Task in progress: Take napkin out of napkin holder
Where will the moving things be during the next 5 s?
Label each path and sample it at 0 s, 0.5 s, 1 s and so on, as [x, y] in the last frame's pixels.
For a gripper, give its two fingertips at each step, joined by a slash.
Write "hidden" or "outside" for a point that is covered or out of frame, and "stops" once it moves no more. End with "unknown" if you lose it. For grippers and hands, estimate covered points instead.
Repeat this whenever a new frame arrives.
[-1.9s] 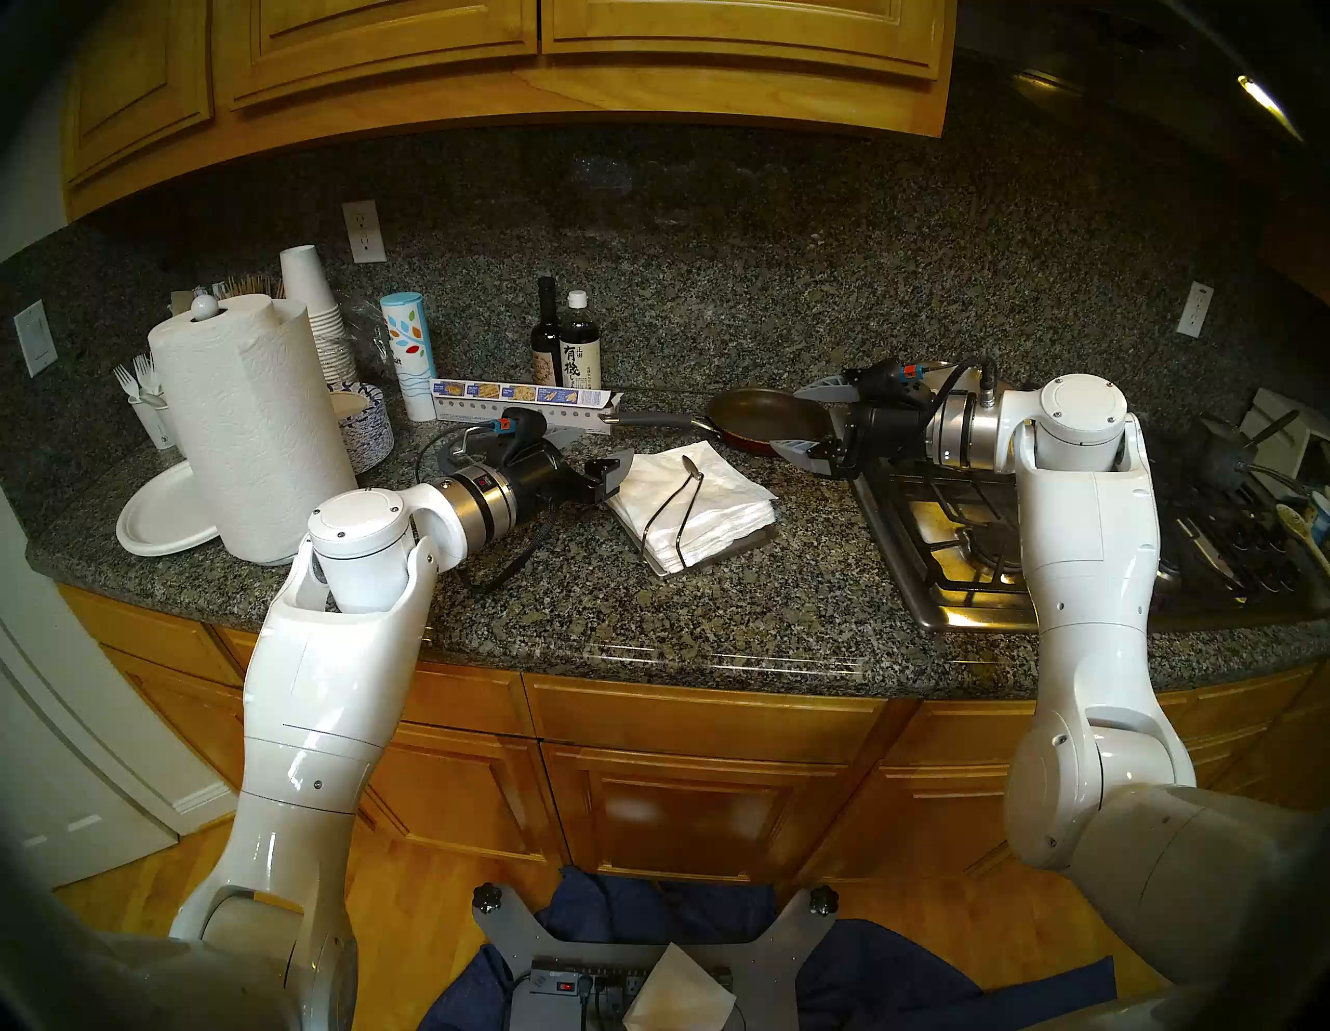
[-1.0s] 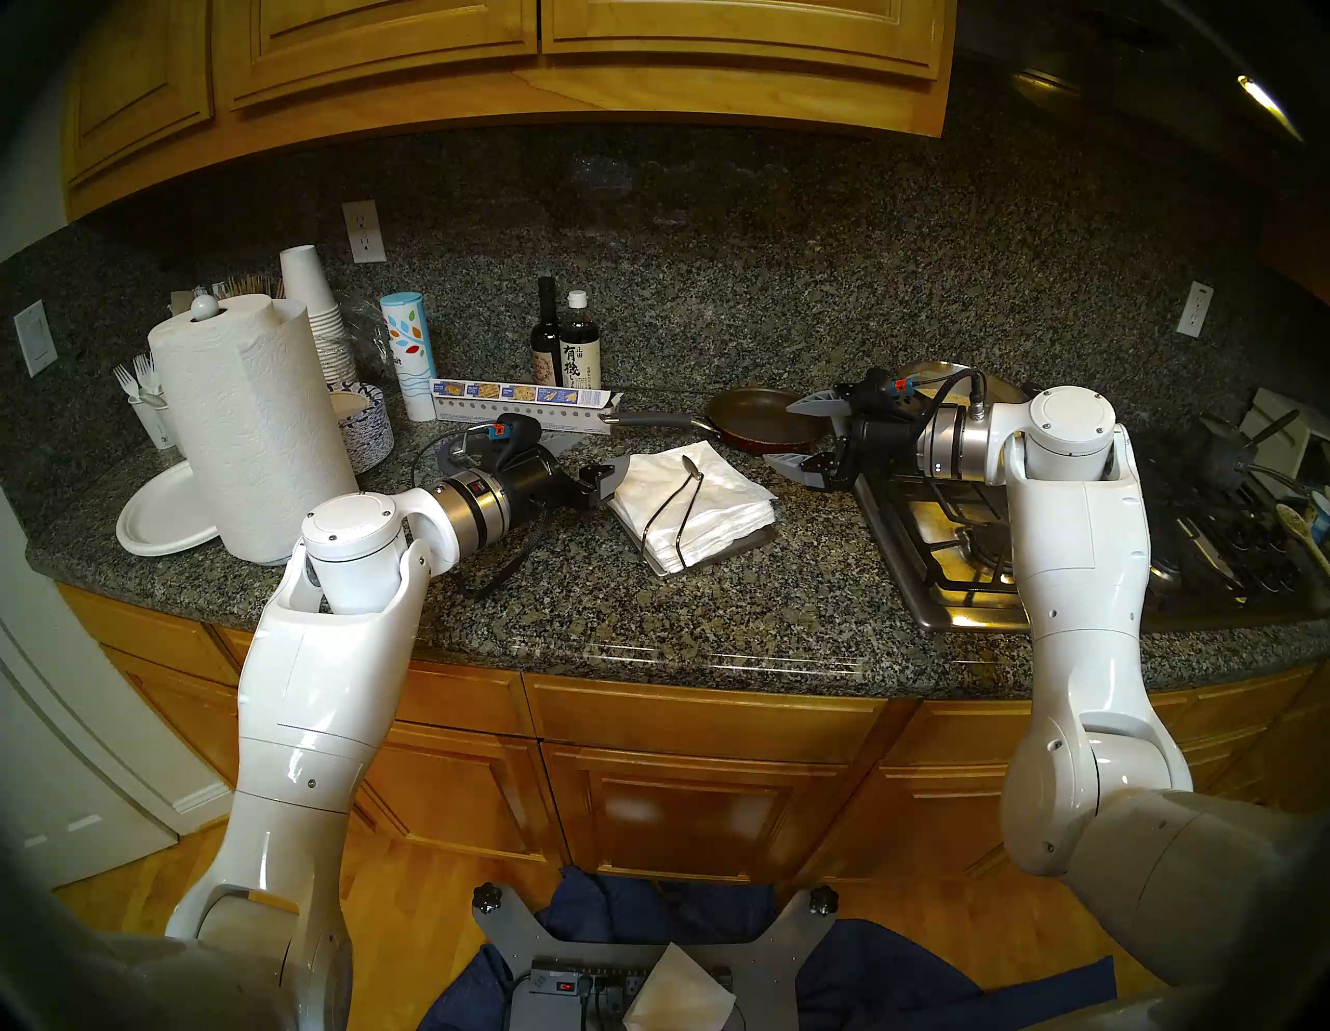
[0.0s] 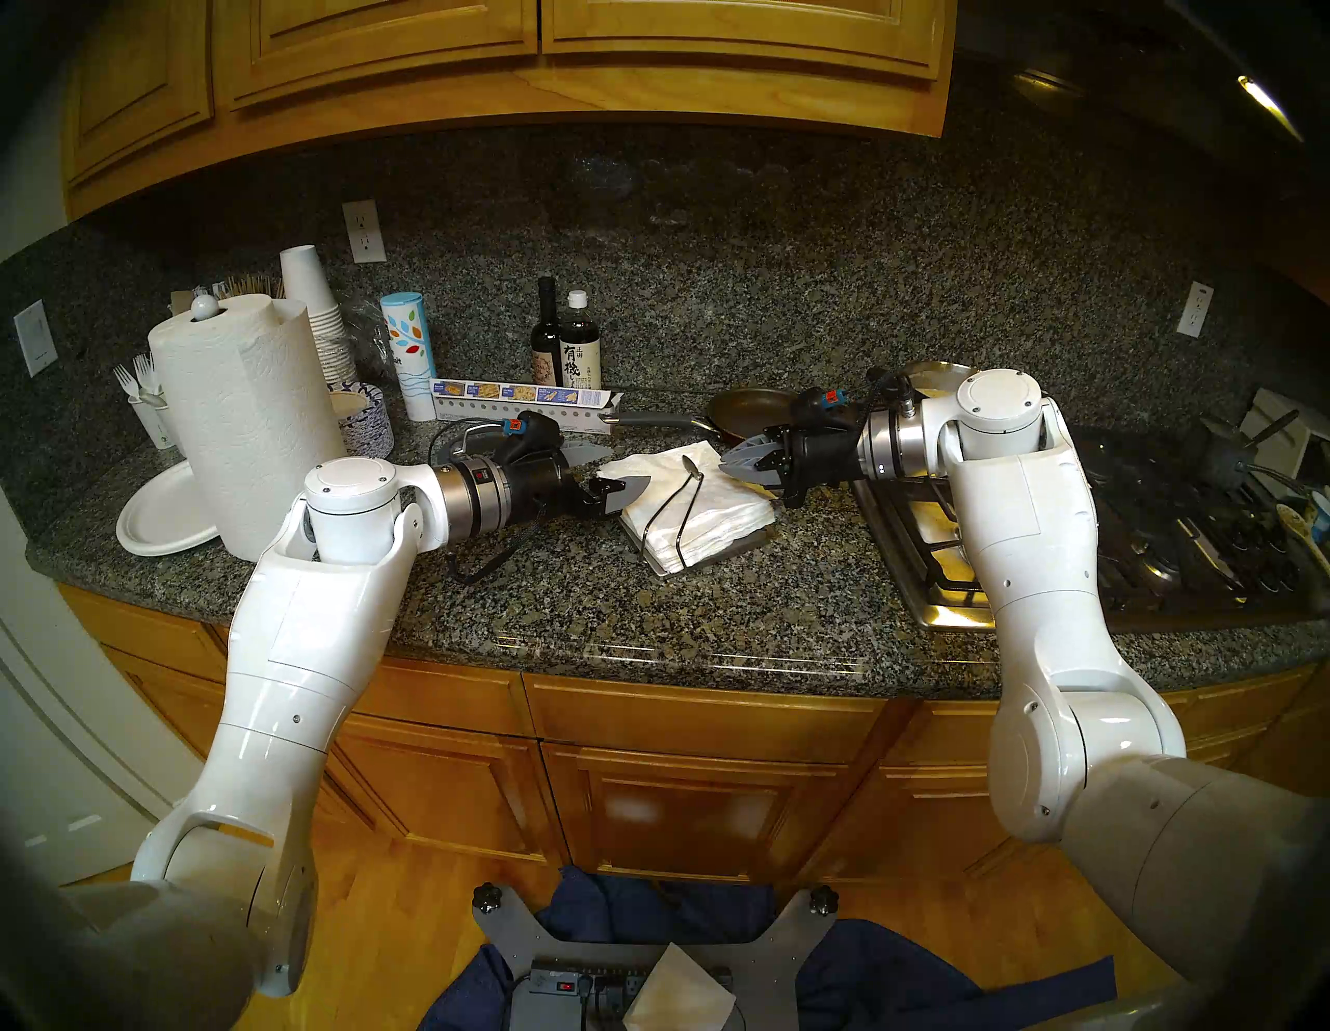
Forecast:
robot's left gripper: [585, 452]/[622, 481] [610, 461]/[619, 470] [625, 476]/[628, 481] [632, 483]/[634, 485] [641, 484]/[642, 486] [646, 489]/[647, 490] [647, 489]/[648, 490] [649, 489]/[649, 491] [649, 478]/[649, 479] [647, 463]/[648, 464] [638, 455]/[639, 457]
robot's right gripper: [754, 454]/[751, 466] [753, 466]/[750, 478] [746, 464]/[744, 476] [741, 477]/[740, 486] [735, 473]/[733, 481] [732, 475]/[731, 483] [731, 474]/[730, 481] [723, 474]/[722, 481] [719, 463]/[718, 470] [714, 432]/[712, 439] [700, 419]/[698, 428]

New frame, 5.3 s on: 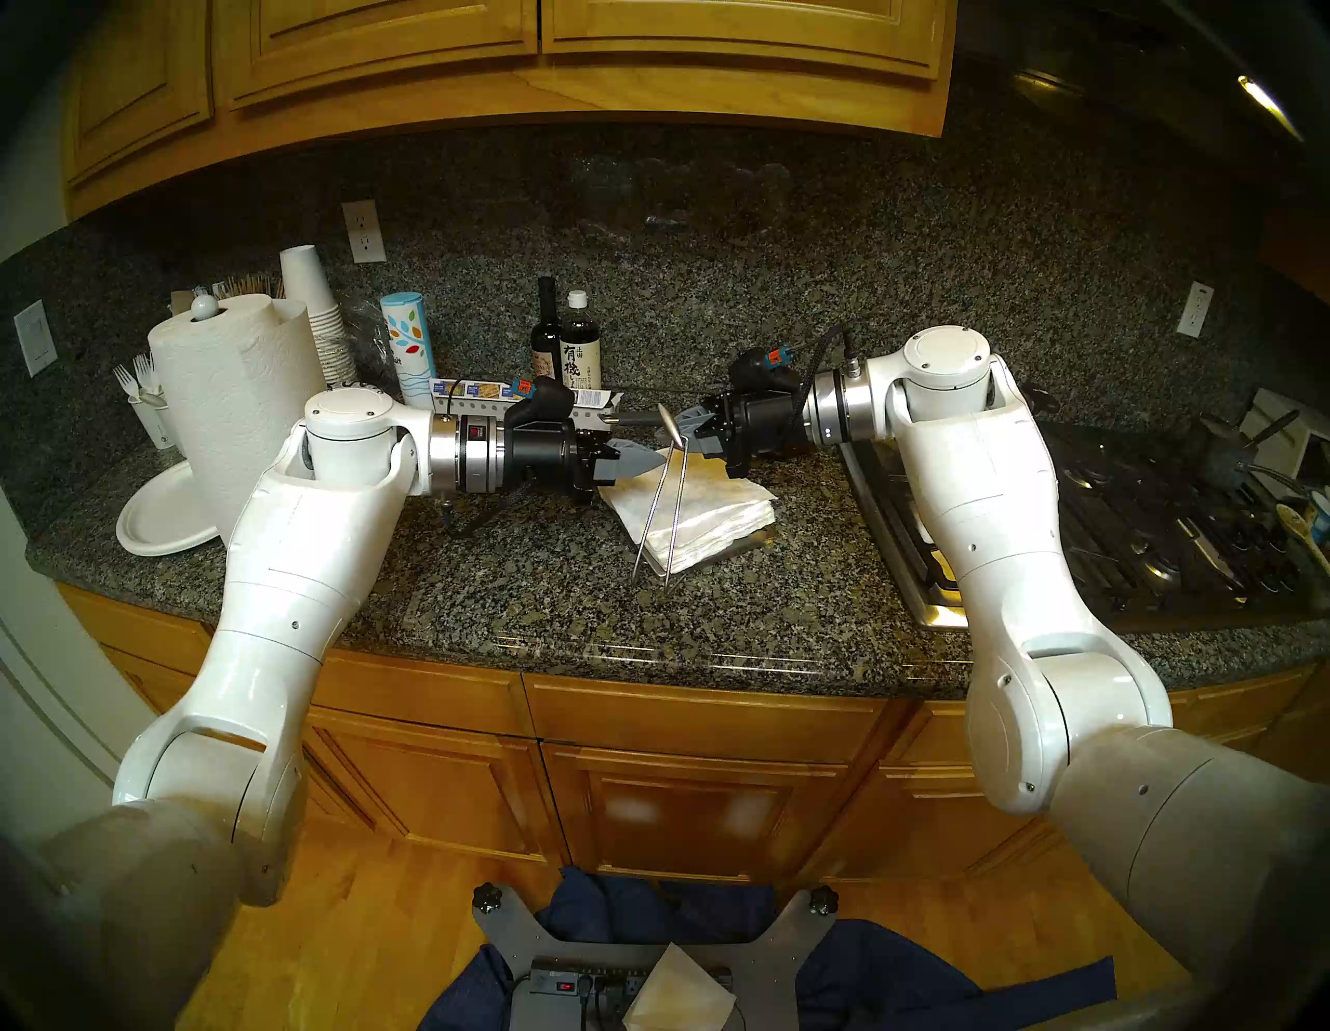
metal wire arm of napkin holder: [663, 497] [657, 507] [656, 517] [655, 526] stops
robot's left gripper: [629, 454]/[630, 456] [599, 444]/[599, 445] [576, 427]/[577, 428] [572, 411]/[574, 412] [561, 396]/[584, 415] [550, 393]/[592, 422] [547, 397]/[587, 426] stops
robot's right gripper: [690, 426]/[689, 434] [680, 427]/[679, 437] [687, 438]/[686, 447] [729, 448]/[727, 456] [741, 470]/[739, 482] [733, 477]/[730, 493] [729, 485]/[726, 511] stops

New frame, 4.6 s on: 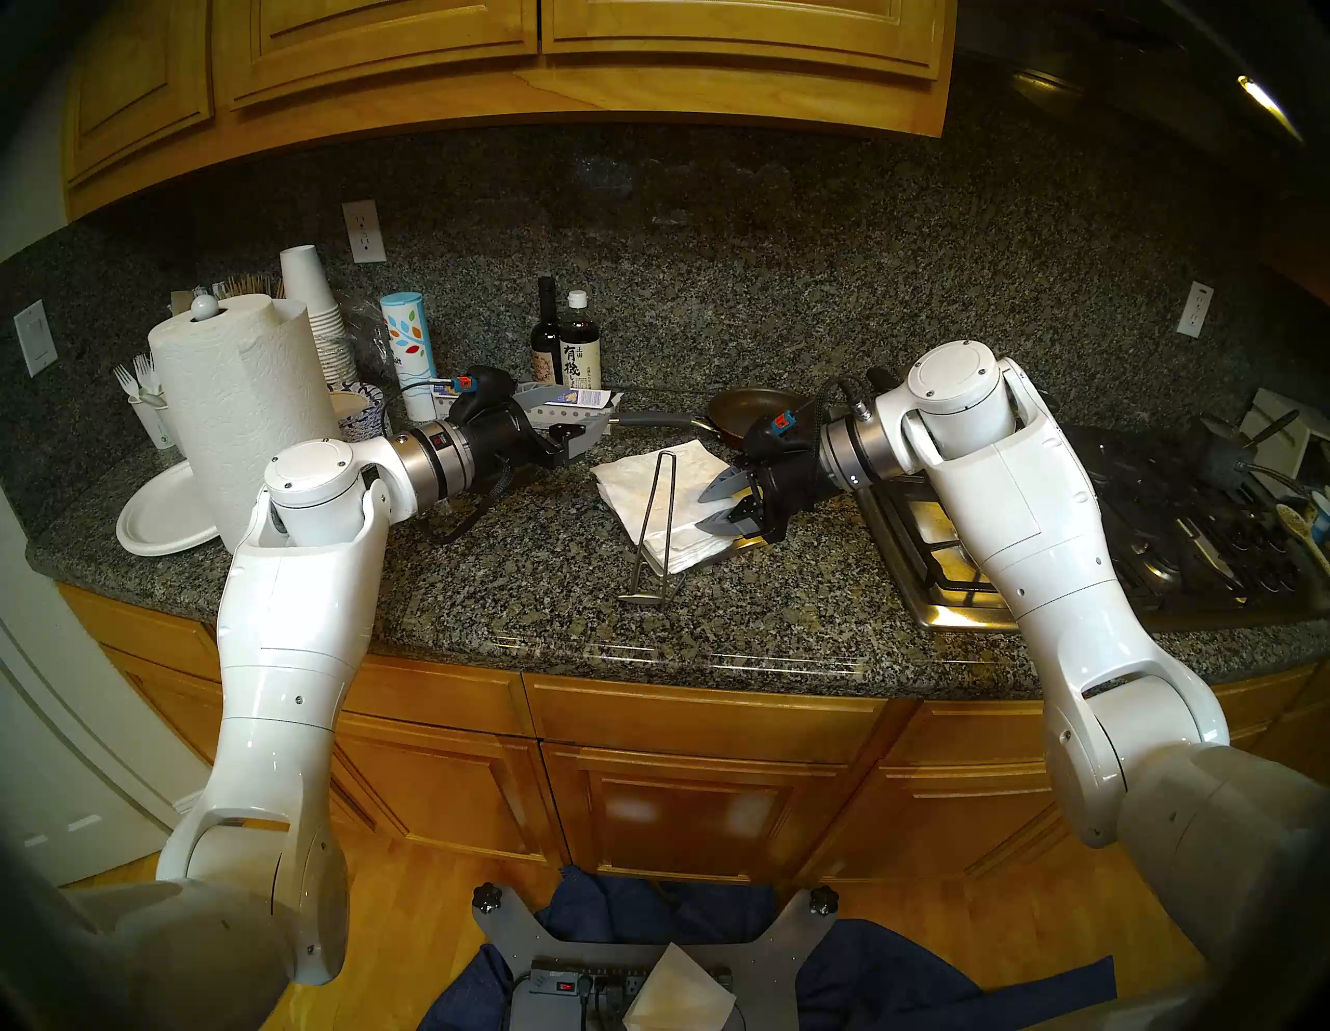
white paper napkin: [682, 497] [682, 497] [682, 497] [683, 495] [699, 471] [757, 465] [815, 481] [831, 509] [838, 517] stops
robot's left gripper: [541, 393]/[582, 421] [538, 393]/[578, 421] [539, 394]/[579, 422] [537, 393]/[577, 422] [535, 393]/[575, 421] [537, 393]/[577, 421] [542, 397]/[581, 425] [543, 402]/[583, 431] [537, 398]/[576, 425] [524, 385]/[563, 409] [518, 393]/[555, 416]
robot's right gripper: [728, 491]/[727, 515] [727, 490]/[726, 509] [727, 484]/[726, 504] [725, 483]/[724, 502] [751, 461]/[751, 463] [826, 426]/[826, 428] [891, 465]/[890, 467] [913, 499]/[913, 501] [917, 497]/[913, 508] [933, 441]/[921, 473] [836, 437]/[827, 467]

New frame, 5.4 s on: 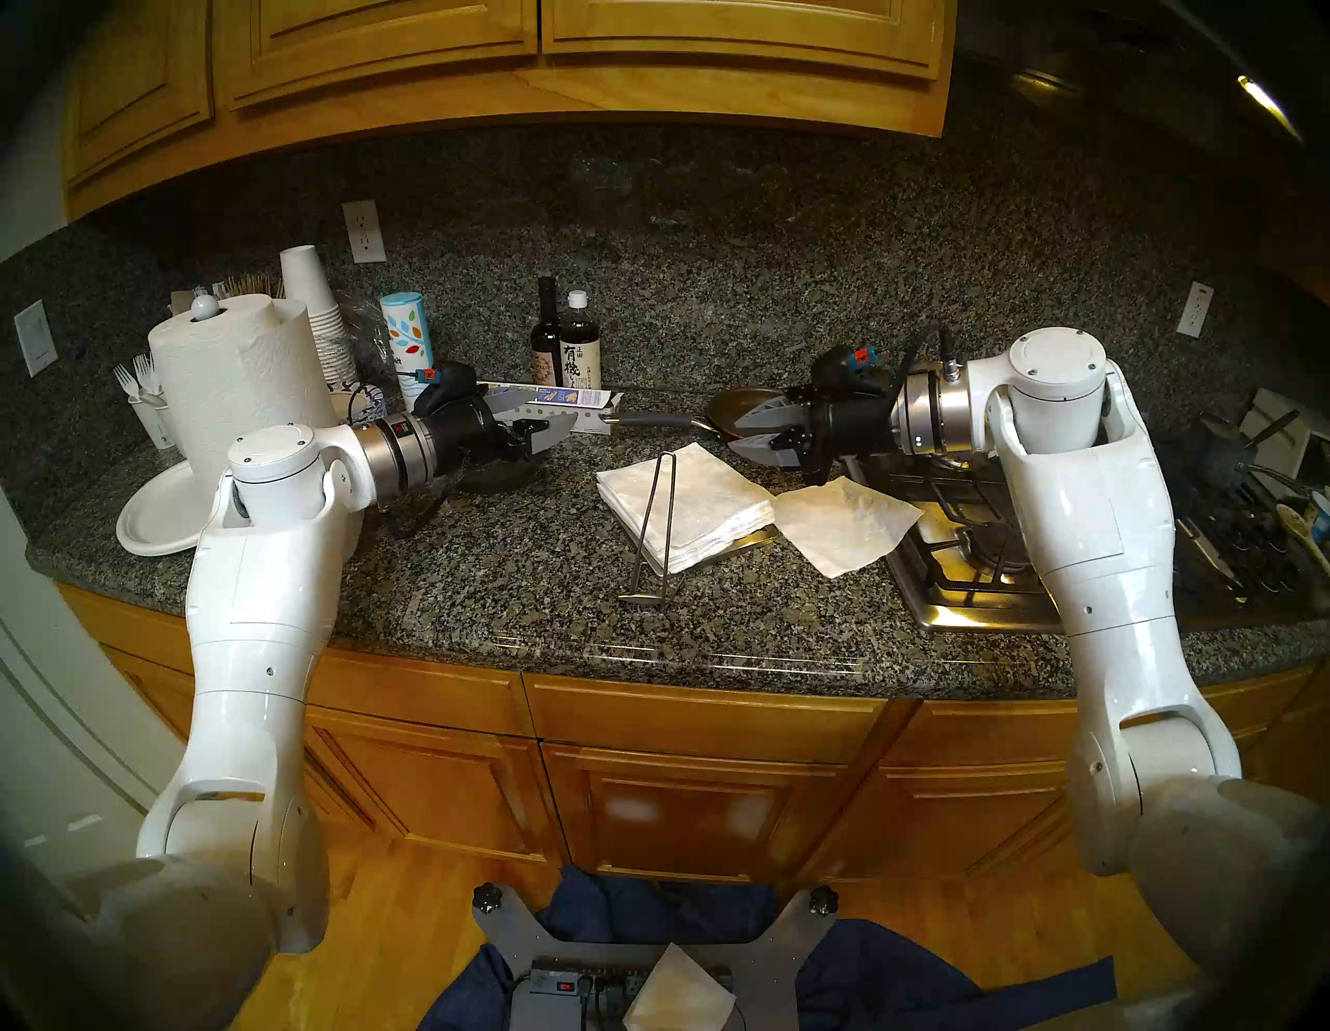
robot's left gripper: [511, 397]/[548, 420] [513, 399]/[549, 425] [503, 405]/[538, 431] [506, 410]/[542, 435] [508, 411]/[544, 437] [502, 412]/[538, 437] stops
robot's right gripper: [775, 419]/[768, 444] [723, 417]/[719, 444] [720, 398]/[714, 427] [719, 408]/[712, 436] [713, 433]/[707, 465] [718, 455]/[714, 486] [718, 450]/[713, 480] [732, 425]/[727, 457] [728, 417]/[724, 451] [719, 419]/[715, 453] [711, 424]/[706, 457]

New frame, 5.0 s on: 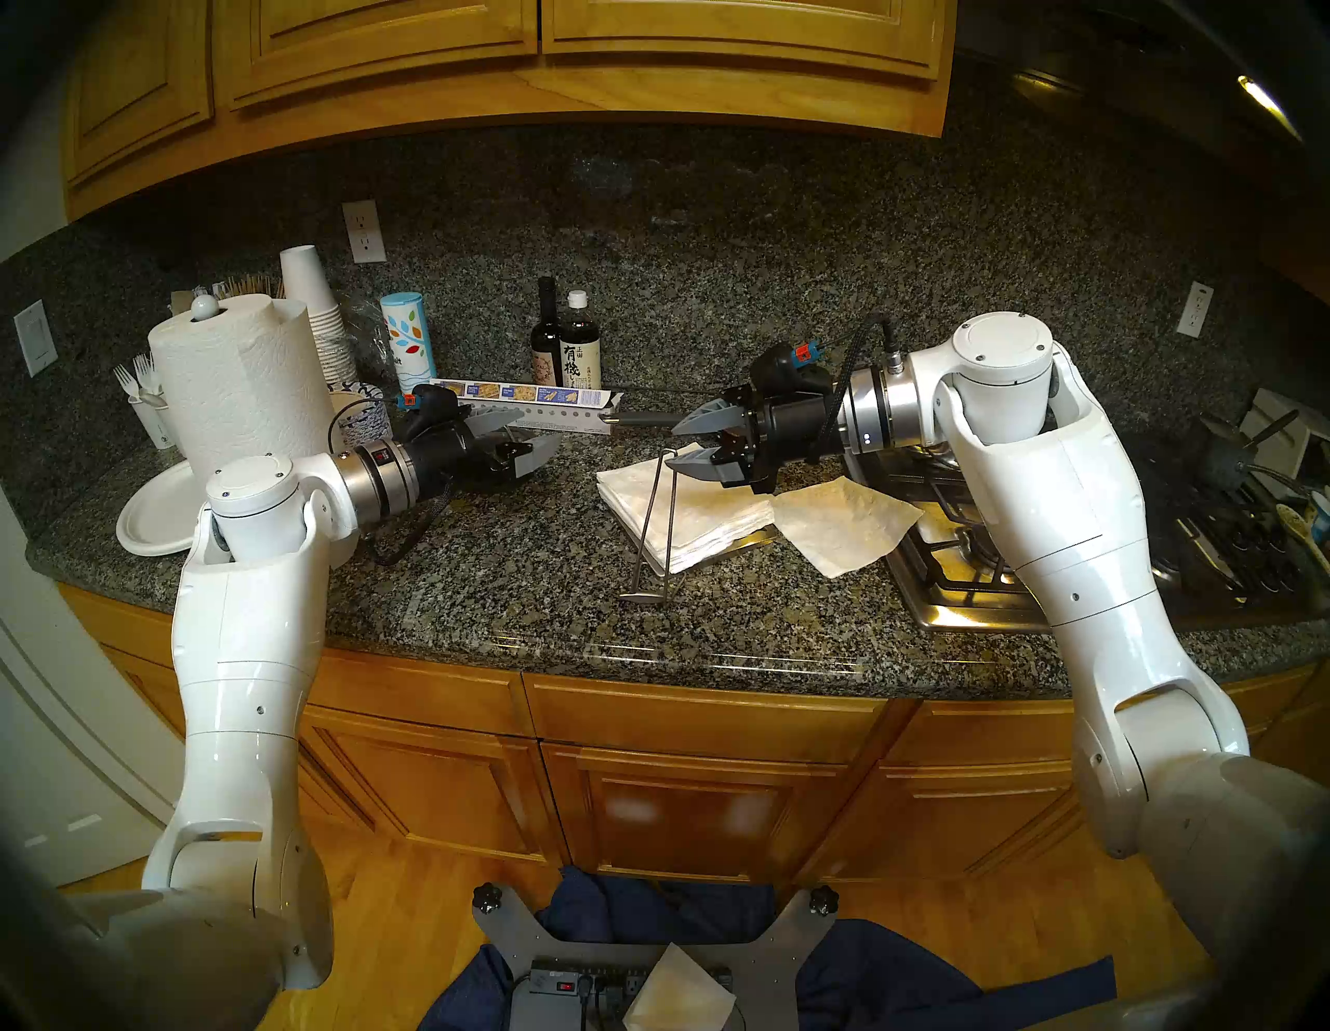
robot's left gripper: [494, 418]/[531, 442] [490, 423]/[526, 447] [488, 429]/[524, 453] [489, 431]/[525, 454] [488, 428]/[523, 452] [494, 425]/[528, 450] [500, 425]/[534, 450] [497, 428]/[531, 453] [517, 473]/[544, 505] [531, 503]/[551, 540] [571, 525]/[574, 531]
robot's right gripper: [711, 424]/[706, 457] [716, 443]/[710, 473] [723, 443]/[716, 475] [737, 440]/[728, 472] [739, 426]/[730, 459] [717, 432]/[713, 469] [710, 465]/[706, 498] [696, 482]/[693, 507] [690, 488]/[688, 511] [695, 492]/[694, 514] [693, 499]/[693, 513]

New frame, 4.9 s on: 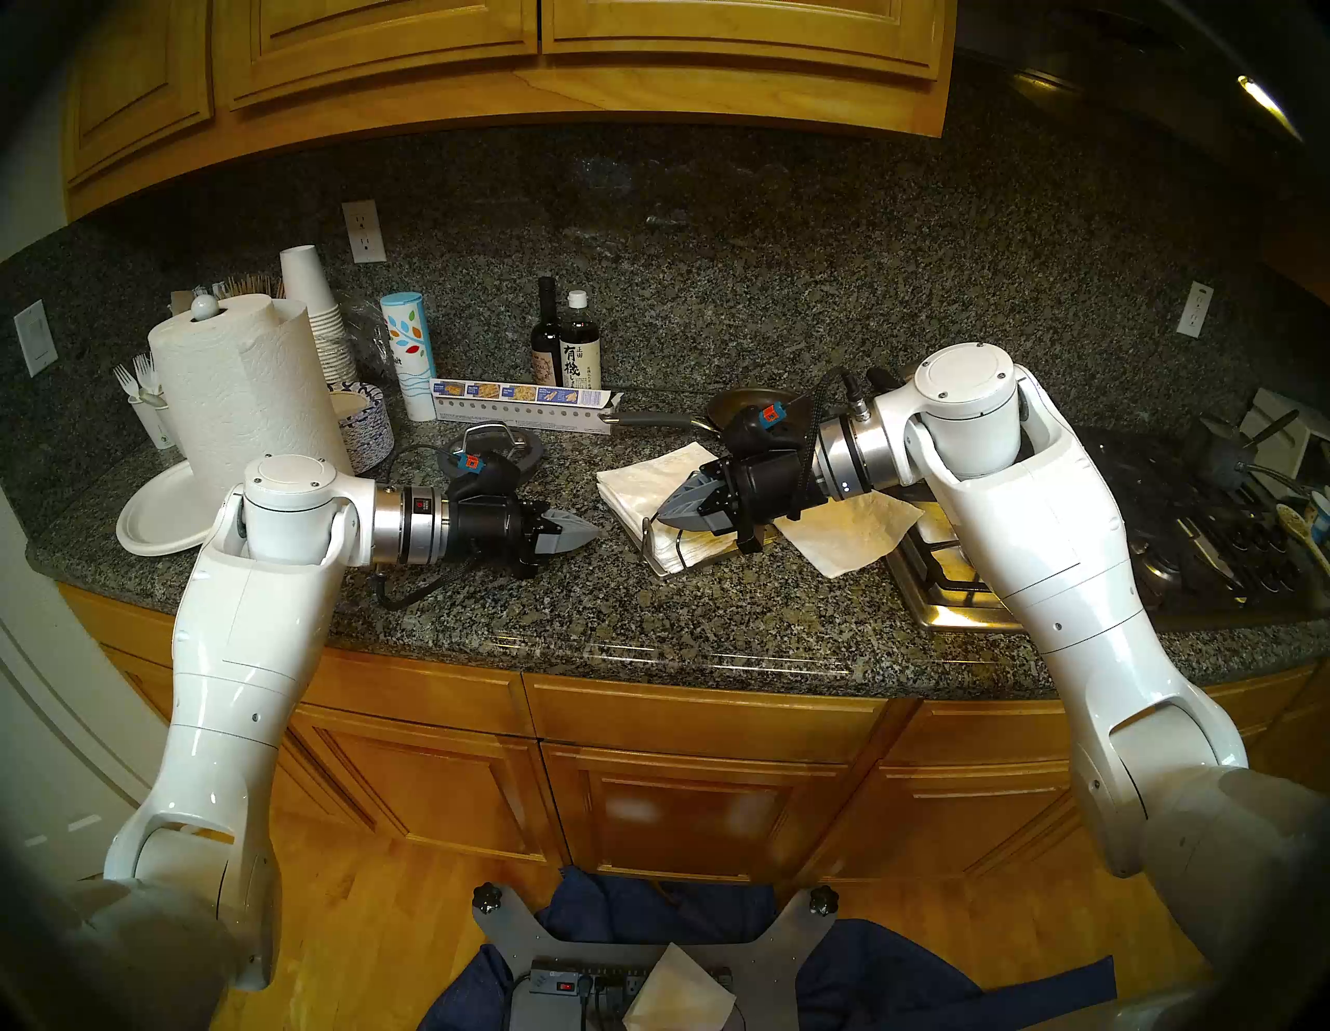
robot's left gripper: [564, 524]/[567, 530] [581, 522]/[584, 528] [591, 524]/[594, 530] [596, 526]/[597, 529] [605, 532]/[606, 534] stops

